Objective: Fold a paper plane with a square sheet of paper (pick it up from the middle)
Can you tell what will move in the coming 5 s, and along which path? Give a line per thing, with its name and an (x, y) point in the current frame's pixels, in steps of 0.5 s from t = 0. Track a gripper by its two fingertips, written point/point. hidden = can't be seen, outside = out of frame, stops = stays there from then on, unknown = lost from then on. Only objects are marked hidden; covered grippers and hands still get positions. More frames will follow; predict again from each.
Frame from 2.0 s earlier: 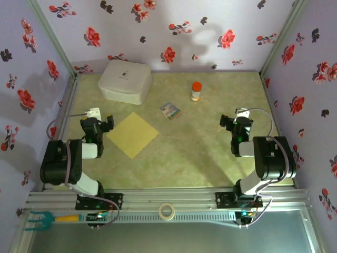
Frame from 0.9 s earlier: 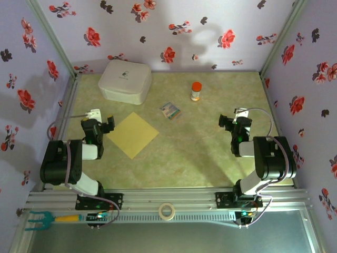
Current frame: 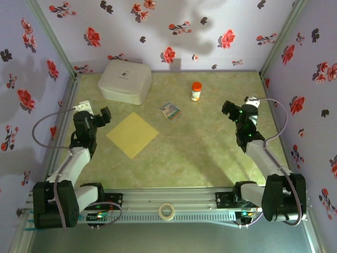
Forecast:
yellow square paper sheet: (133, 135) (133, 135) (133, 135) (137, 140) (142, 147) (142, 148) (147, 147) (152, 148) stops
robot's left gripper: (85, 113)/(104, 108) (111, 119)/(125, 113) (128, 129)/(141, 125) (130, 134)/(143, 127) (136, 146)/(149, 137) (136, 140)/(152, 138) (140, 145)/(154, 139) (144, 142)/(162, 138) (139, 140)/(157, 139) (144, 142)/(162, 143) (144, 143)/(162, 145)
robot's right gripper: (230, 103)/(247, 111) (209, 114)/(220, 124) (202, 120)/(212, 128) (203, 124)/(214, 134) (202, 129)/(212, 141) (199, 127)/(208, 139) (197, 123)/(206, 134) (198, 124)/(208, 136) (196, 126)/(207, 136) (193, 127)/(205, 137) (193, 128)/(205, 138)

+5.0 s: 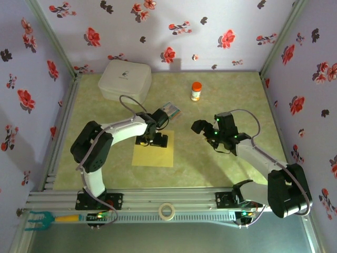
yellow square paper sheet: (153, 148) (153, 148) (153, 148) (154, 148) (155, 148) (157, 147) (174, 139) (179, 141) (180, 145) stops
robot's left gripper: (144, 143)/(162, 145) (145, 144)/(163, 146) (145, 144)/(163, 146) (146, 144)/(163, 146) (148, 144)/(162, 146) (154, 143)/(162, 144) (169, 137)/(176, 137) (181, 137)/(187, 135) (176, 143)/(181, 141) (173, 145)/(179, 143) (169, 144)/(178, 142)
robot's right gripper: (193, 128)/(205, 138) (193, 128)/(205, 138) (193, 128)/(205, 138) (194, 127)/(206, 137) (195, 127)/(207, 137) (200, 124)/(212, 135) (208, 129)/(221, 141) (203, 125)/(214, 137) (201, 125)/(211, 137) (199, 125)/(208, 137) (198, 126)/(208, 138)

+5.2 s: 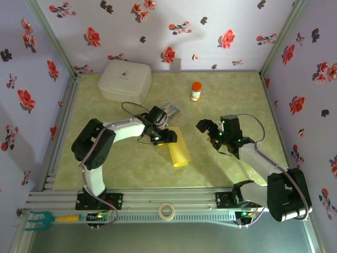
robot's right gripper: (198, 126)/(207, 138) (190, 132)/(197, 139) (182, 144)/(184, 145) (180, 149)/(181, 150) (179, 148)/(180, 149) (179, 147)/(180, 148) (194, 134)/(198, 137) (196, 136)/(199, 140) stops

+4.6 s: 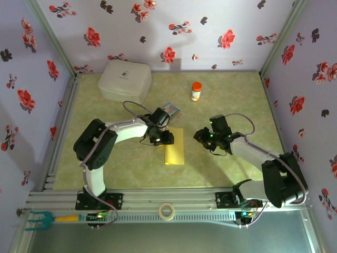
robot's right gripper: (195, 138)/(199, 141) (195, 138)/(199, 141) (195, 138)/(199, 141) (195, 138)/(198, 142) (194, 138)/(198, 142) (194, 138)/(197, 142) (194, 138)/(197, 142) (194, 138)/(197, 142) (190, 142)/(193, 144) (183, 143)/(183, 143) (177, 142)/(177, 142)

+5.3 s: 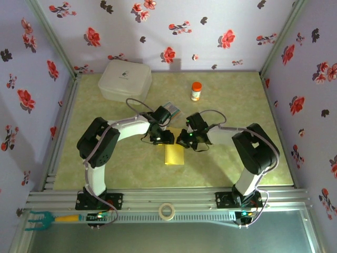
robot's left gripper: (163, 144)/(171, 144) (164, 143)/(172, 143) (168, 132)/(171, 131) (174, 138)/(174, 138) (173, 142)/(173, 142) (169, 143)/(169, 143) (170, 139)/(170, 139) (169, 137)/(169, 137) (169, 135)/(169, 135) (169, 131)/(169, 131) (168, 132)/(168, 132)

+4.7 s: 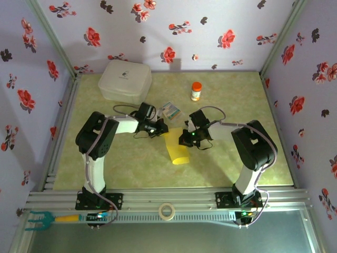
robot's left gripper: (168, 132)/(168, 132) (166, 130)/(166, 130) (161, 126)/(161, 126) (171, 133)/(171, 133) (174, 143)/(174, 143) (172, 149)/(172, 149) (173, 148)/(173, 148) (173, 154)/(173, 154) (171, 154)/(171, 154) (174, 156)/(174, 156) (171, 162)/(171, 162)

